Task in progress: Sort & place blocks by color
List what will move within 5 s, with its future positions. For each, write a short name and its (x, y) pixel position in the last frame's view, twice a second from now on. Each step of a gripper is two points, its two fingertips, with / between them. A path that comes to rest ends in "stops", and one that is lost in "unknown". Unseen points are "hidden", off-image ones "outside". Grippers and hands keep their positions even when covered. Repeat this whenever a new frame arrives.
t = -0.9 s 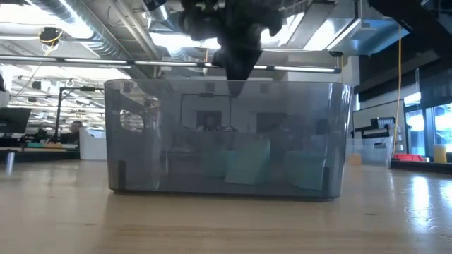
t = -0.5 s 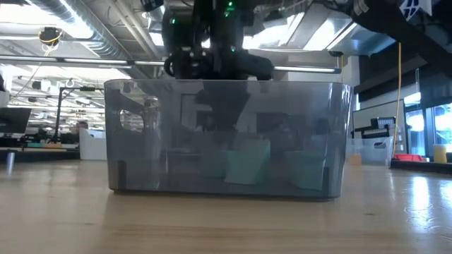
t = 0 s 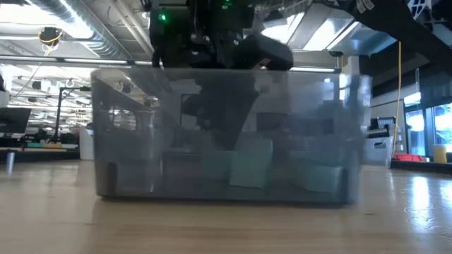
translucent gray plastic bin: (230, 136) (226, 127) stops
robot's left gripper: outside outside outside outside outside outside outside (119, 12)/(119, 12) (127, 41)/(127, 41) (129, 59)/(129, 59) (130, 64)/(130, 64)
robot's right gripper: (217, 147)/(217, 147) (217, 144)/(217, 144) (245, 109)/(245, 109) (250, 34)/(250, 34) outside outside outside outside outside outside outside

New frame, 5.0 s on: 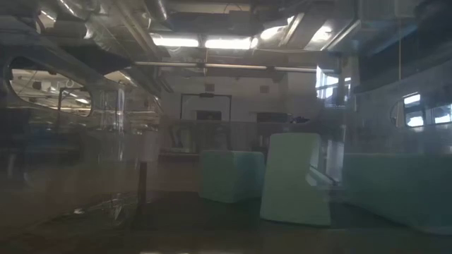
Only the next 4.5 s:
robot's left gripper: (130, 64)/(130, 64) (130, 66)/(130, 66) (130, 66)/(130, 66) (129, 72)/(129, 72) (127, 85)/(127, 85) (127, 90)/(127, 90) stops
robot's right gripper: outside outside outside (360, 48)/(360, 48) (359, 59)/(359, 59) stops

